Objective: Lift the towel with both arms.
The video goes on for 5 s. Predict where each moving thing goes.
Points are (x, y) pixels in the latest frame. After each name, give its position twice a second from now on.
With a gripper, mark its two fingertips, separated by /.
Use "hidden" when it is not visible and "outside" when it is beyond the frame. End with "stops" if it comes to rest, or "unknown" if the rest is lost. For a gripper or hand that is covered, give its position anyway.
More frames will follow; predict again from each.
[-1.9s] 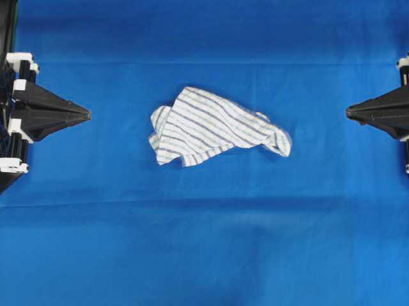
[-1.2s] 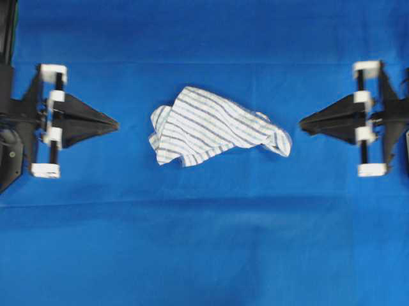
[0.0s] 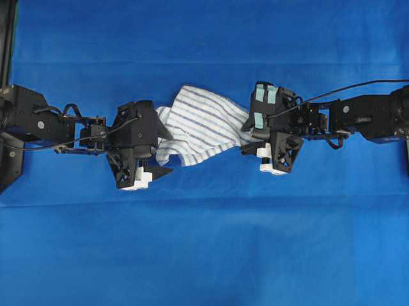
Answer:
white towel with blue stripes: (213, 126) (211, 128) (209, 130) (211, 92) (211, 71) (209, 69) (212, 99) (214, 113) stops
robot's left gripper: (174, 139)/(174, 177) (171, 148)/(171, 151) (171, 132)/(171, 136) (148, 82)/(148, 87) (137, 55)/(137, 61) (134, 39)/(136, 76) (129, 33)/(130, 100) (157, 82)/(159, 134) (160, 109)/(162, 152) (157, 123)/(159, 162) (157, 130)/(159, 157)
robot's right gripper: (239, 154)/(243, 121) (240, 140)/(242, 127) (242, 124)/(244, 109) (256, 74)/(259, 56) (267, 41)/(271, 20) (265, 43)/(270, 14) (262, 57)/outside (251, 110)/(257, 62) (231, 151)/(234, 110) (223, 171)/(225, 135) (223, 166)/(225, 142)

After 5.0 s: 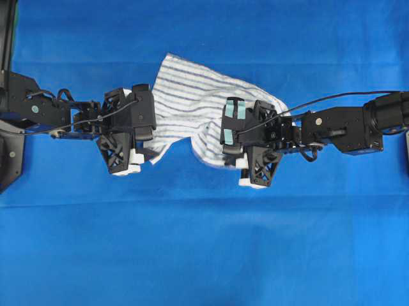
white towel with blue stripes: (214, 112) (212, 113) (201, 118) (189, 96) (189, 71) (189, 52) (210, 105) stops
robot's left gripper: (157, 129)/(159, 158) (154, 142)/(154, 145) (151, 119)/(151, 123) (118, 62)/(119, 67) (92, 32)/(92, 37) (91, 22)/(93, 45) (93, 16)/(95, 84) (139, 77)/(140, 130) (159, 105)/(161, 149) (166, 120)/(168, 158) (164, 130)/(165, 139)
robot's right gripper: (223, 168)/(225, 141) (226, 159)/(227, 146) (239, 133)/(239, 117) (263, 69)/(266, 49) (281, 32)/(285, 9) (286, 34)/(290, 8) (284, 58)/outside (277, 109)/(285, 61) (269, 138)/(277, 99) (263, 154)/(270, 119) (264, 145)/(268, 124)

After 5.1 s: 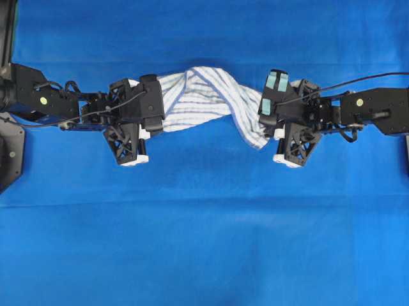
white towel with blue stripes: (209, 105) (208, 101) (199, 102) (190, 62) (192, 51) (202, 85) (212, 119) (214, 126) stops
robot's left gripper: (164, 132)/(165, 136) (158, 123)/(158, 126) (133, 89)/(133, 93) (110, 56)/(111, 61) (106, 53)/(106, 58) (106, 29)/(105, 94) (121, 52)/(120, 114) (139, 95)/(139, 143) (151, 109)/(151, 150) (156, 114)/(156, 152) (156, 130)/(156, 134)
robot's right gripper: (265, 140)/(267, 128) (265, 130)/(268, 118) (282, 89)/(286, 74) (300, 35)/(306, 17) (307, 19)/outside (301, 41)/outside (291, 65)/(305, 8) (248, 123)/(256, 78) (225, 161)/(232, 124) (221, 178)/(227, 144) (223, 167)/(224, 156)

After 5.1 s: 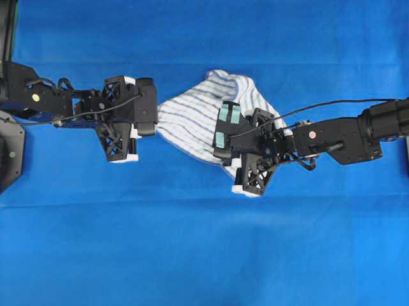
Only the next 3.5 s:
white towel with blue stripes: (215, 125) (210, 119) (196, 106) (197, 79) (201, 71) (209, 97) (226, 129) (226, 129)
robot's left gripper: (156, 130)/(156, 134) (154, 119)/(154, 123) (134, 86)/(134, 92) (116, 52)/(117, 60) (115, 48)/(116, 55) (113, 23)/(115, 89) (124, 50)/(126, 108) (137, 73)/(139, 124)
robot's right gripper: (223, 167)/(224, 156) (228, 153)/(231, 141) (246, 110)/(250, 95) (282, 45)/(288, 26) (285, 42)/(291, 22) (280, 67)/(298, 3) (279, 91)/(294, 38) (269, 121)/(278, 75)

